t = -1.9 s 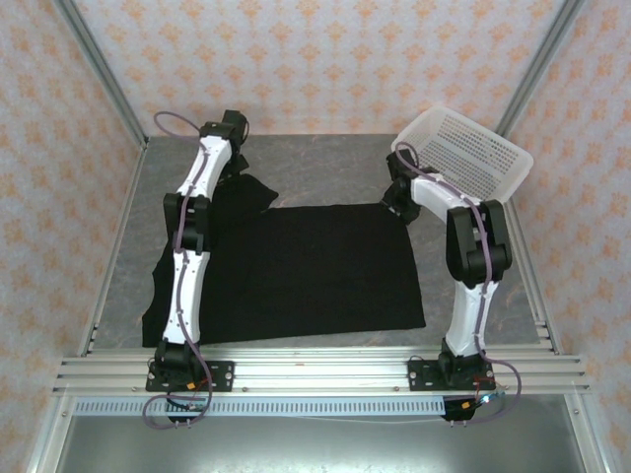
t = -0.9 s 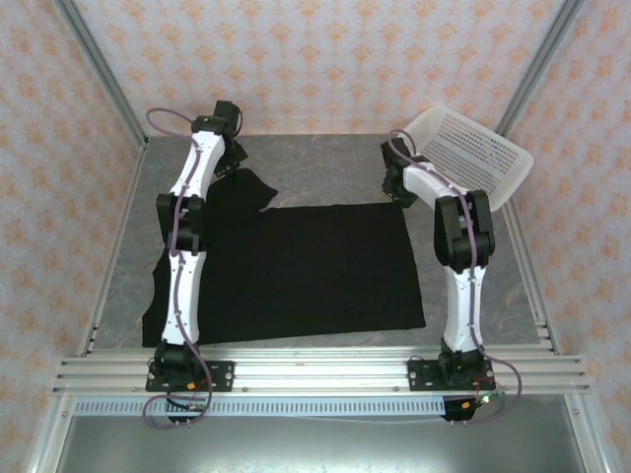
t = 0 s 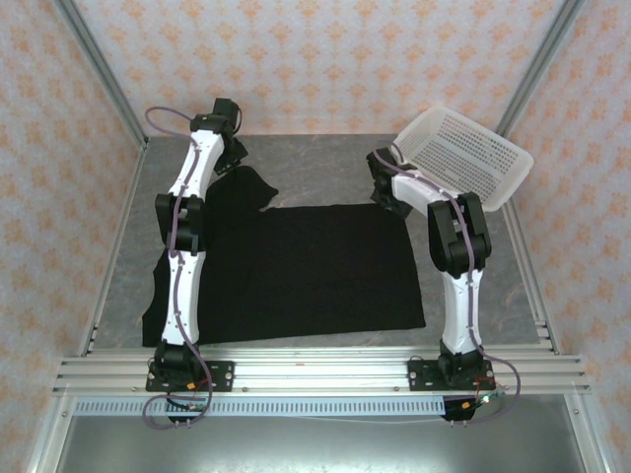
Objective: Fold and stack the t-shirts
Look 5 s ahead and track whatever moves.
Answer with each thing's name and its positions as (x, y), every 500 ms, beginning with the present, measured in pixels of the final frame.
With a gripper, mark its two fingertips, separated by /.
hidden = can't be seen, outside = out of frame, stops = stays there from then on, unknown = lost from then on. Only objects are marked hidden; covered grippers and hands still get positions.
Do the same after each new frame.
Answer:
black floral t-shirt: (282, 266) (282, 265) (287, 250) (290, 240) (289, 250) (289, 258) (290, 266) stops
robot's left gripper: (229, 167)/(230, 166) (229, 164)/(230, 164) (236, 137)/(236, 137) (235, 141)/(235, 140) (207, 174)/(207, 174) (186, 222)/(186, 221) (182, 254)/(183, 254) (171, 260)/(171, 260) (171, 272)/(172, 271) (170, 278)/(171, 278) (170, 278)/(171, 278)
robot's right gripper: (386, 198)/(403, 208) (392, 202)/(399, 205) (406, 200)/(406, 200) (408, 189)/(408, 189) (414, 206)/(414, 206) (419, 226)/(419, 226) (419, 233)/(419, 233) (421, 241)/(421, 241) (421, 244)/(429, 248) (416, 237)/(426, 243) (410, 231)/(420, 237)

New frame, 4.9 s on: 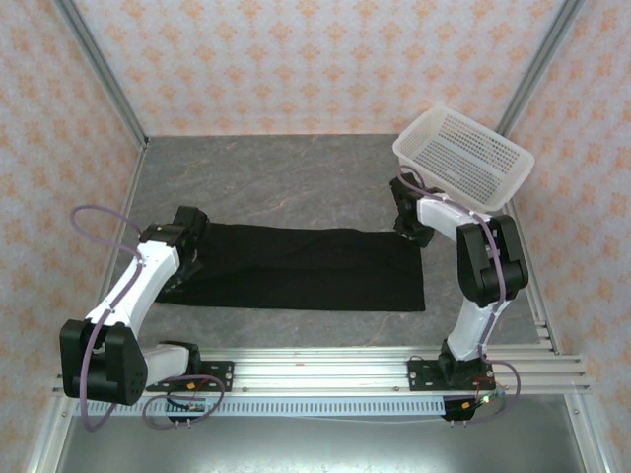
black floral t-shirt: (292, 268) (292, 268) (292, 268) (292, 268) (292, 268) (292, 268) (292, 268) (292, 268) (292, 268) (299, 265) (325, 250)
robot's left gripper: (170, 278)/(171, 278) (170, 279)/(170, 278) (171, 283)/(172, 283) (174, 285)/(175, 285) (170, 291)/(170, 290) (157, 292)/(171, 280) (160, 263)/(175, 247) (173, 240)/(181, 230) (206, 284)/(212, 277) (201, 279)/(205, 274) (245, 201)/(249, 197)
robot's right gripper: (409, 234)/(421, 240) (421, 232)/(421, 232) (420, 230)/(427, 233) (400, 223)/(413, 229) (397, 237)/(410, 242) (399, 243)/(413, 249) (393, 242)/(407, 248) (386, 247)/(399, 253) (389, 242)/(400, 245) (397, 249)/(408, 252) (401, 288)/(413, 294)

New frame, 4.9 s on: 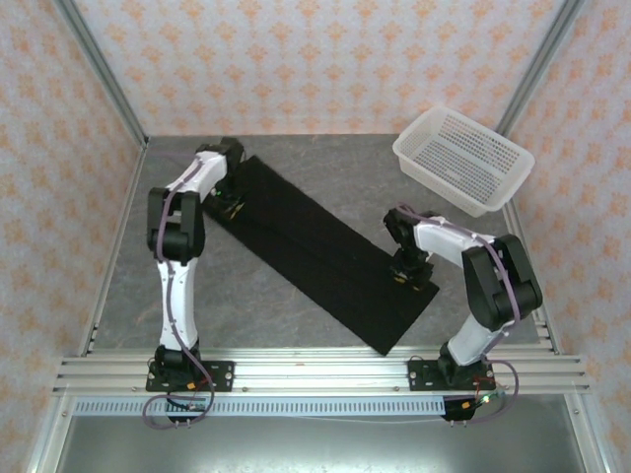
black floral t-shirt: (322, 252) (333, 242) (341, 236) (341, 236) (341, 236) (341, 236) (340, 237) (339, 235) (335, 222) (332, 209) (329, 202)
robot's left gripper: (230, 217)/(234, 213) (300, 161)/(306, 152) (290, 158)/(302, 144) (285, 294)/(305, 288) (302, 330)/(320, 325) (305, 330)/(306, 330) (303, 330)/(304, 329) (304, 334)/(305, 334) (302, 307)/(302, 307) (298, 234)/(299, 234) (295, 209)/(299, 206)
robot's right gripper: (404, 281)/(416, 287) (375, 299)/(387, 308) (365, 281)/(382, 297) (392, 279)/(411, 291) (389, 290)/(409, 301) (393, 309)/(412, 319) (381, 324)/(397, 331) (386, 331)/(386, 331) (380, 307)/(380, 307) (376, 237)/(376, 237) (363, 202)/(368, 205)

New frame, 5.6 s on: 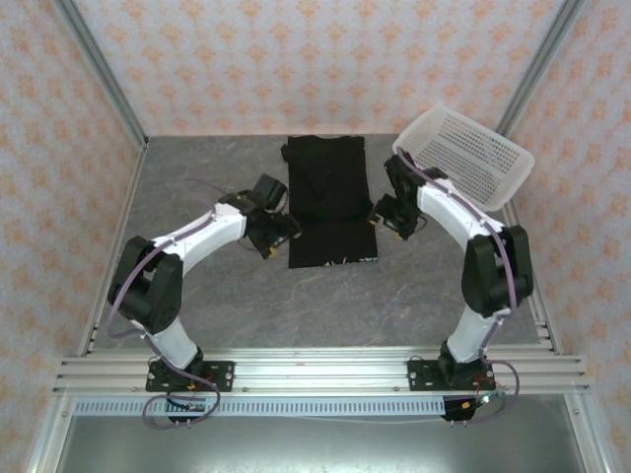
black floral t-shirt: (329, 202) (329, 202) (330, 189) (330, 176) (343, 210) (349, 226) (343, 234) (334, 245) (333, 247) (335, 228) (335, 219)
robot's left gripper: (276, 249)/(295, 235) (287, 279)/(301, 264) (301, 247)/(301, 247) (286, 172)/(286, 172) (303, 270)/(314, 260) (304, 295)/(317, 282) (311, 290)/(311, 290) (284, 318)/(284, 318) (282, 298)/(283, 298) (288, 250)/(288, 250) (296, 190)/(296, 190)
robot's right gripper: (376, 223)/(394, 233) (364, 255)/(378, 268) (366, 236)/(366, 236) (367, 181)/(367, 181) (388, 270)/(389, 270) (392, 287)/(393, 287) (392, 292)/(392, 292) (375, 318)/(375, 318) (373, 311)/(373, 311) (380, 258)/(380, 258) (377, 198)/(377, 198)

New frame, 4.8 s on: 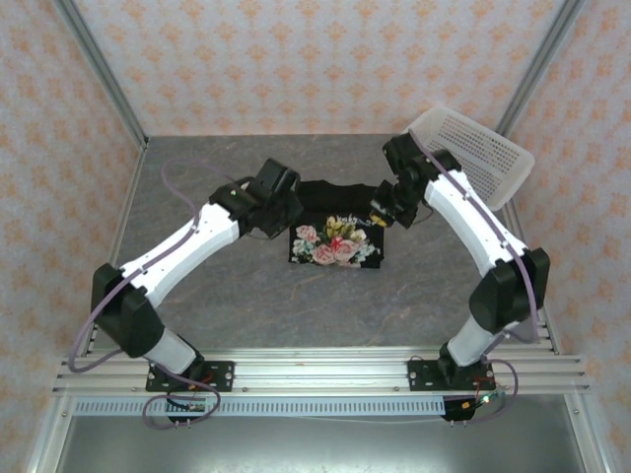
black floral t-shirt: (336, 225) (334, 211) (332, 185) (329, 182) (328, 191) (327, 228) (325, 269) stops
robot's left gripper: (291, 215)/(291, 215) (300, 173)/(300, 173) (292, 154)/(292, 154) (277, 163)/(289, 149) (302, 190)/(308, 183) (296, 250)/(303, 245) (260, 242)/(279, 229) (275, 247)/(291, 241) (282, 246)/(284, 245) (286, 238)/(288, 238) (285, 248)/(289, 247)
robot's right gripper: (378, 221)/(378, 221) (372, 185)/(372, 185) (366, 157)/(367, 157) (359, 153)/(370, 163) (344, 181)/(350, 185) (348, 247)/(354, 251) (351, 263)/(365, 269) (351, 266)/(365, 272) stops

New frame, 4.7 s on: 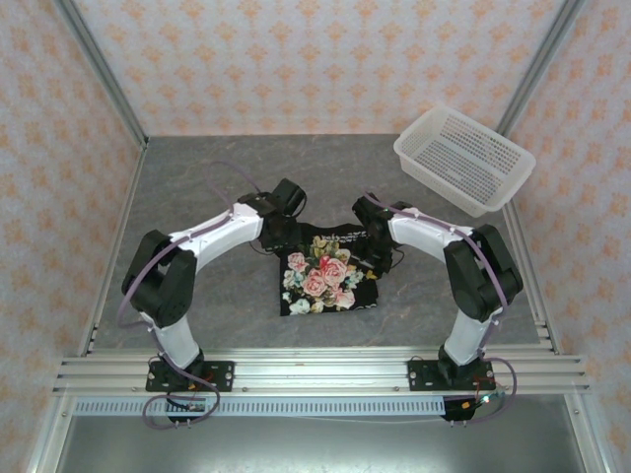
robot's left gripper: (284, 243)/(290, 242) (273, 250)/(289, 247) (270, 252)/(288, 247) (279, 251)/(286, 249) (281, 251)/(288, 250) (281, 254)/(291, 252) (284, 256)/(284, 256) (296, 239)/(297, 239) (292, 238)/(293, 238) (254, 226)/(274, 214) (312, 284)/(331, 263)
robot's right gripper: (355, 269)/(368, 274) (354, 269)/(368, 276) (354, 269)/(368, 276) (354, 270)/(368, 276) (355, 270)/(368, 276) (355, 270)/(368, 277) (355, 270)/(368, 277) (359, 269)/(373, 276) (361, 267)/(374, 274) (365, 263)/(379, 271) (377, 245)/(392, 255)

